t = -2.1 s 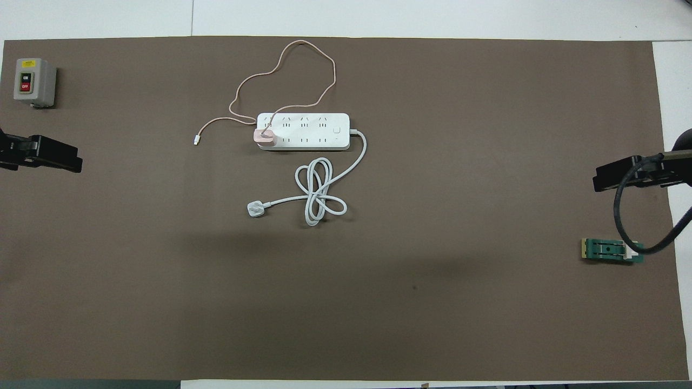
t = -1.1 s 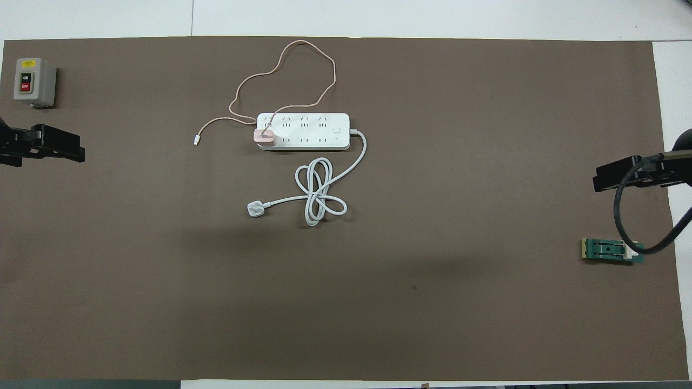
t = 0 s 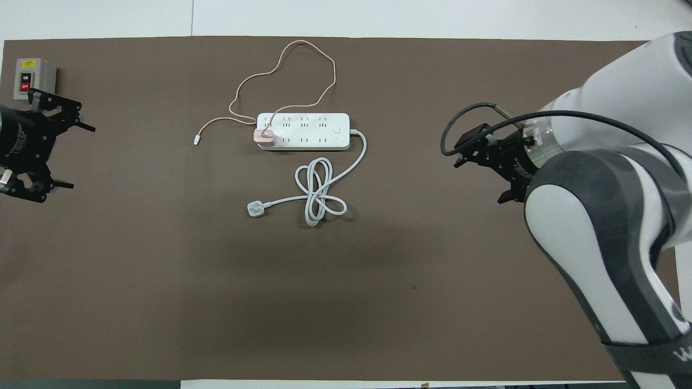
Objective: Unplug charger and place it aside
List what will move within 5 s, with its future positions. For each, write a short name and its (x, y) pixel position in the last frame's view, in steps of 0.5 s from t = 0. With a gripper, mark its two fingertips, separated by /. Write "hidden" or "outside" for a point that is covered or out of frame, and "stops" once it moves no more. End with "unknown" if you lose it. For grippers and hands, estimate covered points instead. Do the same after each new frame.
pink charger with cable: (265, 137) (265, 137) (265, 137) (265, 137) (265, 137) (265, 137) (265, 137) (265, 137) (265, 137) (257, 136) (193, 129)
robot's left gripper: (85, 130)/(65, 182) (147, 109)/(153, 154) (219, 118)/(228, 157) (239, 112)/(250, 150) (248, 110)/(258, 148) (252, 108)/(262, 145) (256, 118)/(263, 154) (265, 132)/(267, 149) (265, 133)/(266, 145) (259, 130)/(260, 142) (190, 124)/(189, 138)
robot's right gripper: (503, 196)/(462, 164) (416, 199)/(396, 159) (362, 186)/(356, 147) (340, 173)/(337, 136) (327, 156)/(324, 120) (325, 150)/(322, 114) stops

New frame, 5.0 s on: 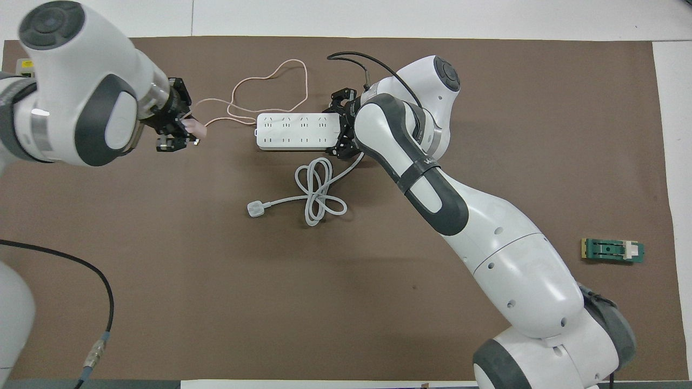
pink charger with cable: (194, 129) (121, 154) (64, 192) (104, 203) (116, 203) stops
robot's left gripper: (196, 123)/(195, 137) (74, 160)/(67, 173) (58, 183)/(50, 196) (51, 165)/(21, 203) (25, 167)/outside (33, 184)/outside (36, 186)/outside (34, 185)/outside (53, 185)/outside (84, 181)/(27, 182) (87, 181)/(30, 182)
robot's right gripper: (329, 150)/(325, 116) (332, 139)/(328, 101) (420, 129)/(409, 85) (540, 137)/(507, 92) (629, 142)/(571, 127) (691, 159)/(625, 161) outside/(628, 186) (684, 183)/(618, 185) (677, 183)/(613, 185) stops

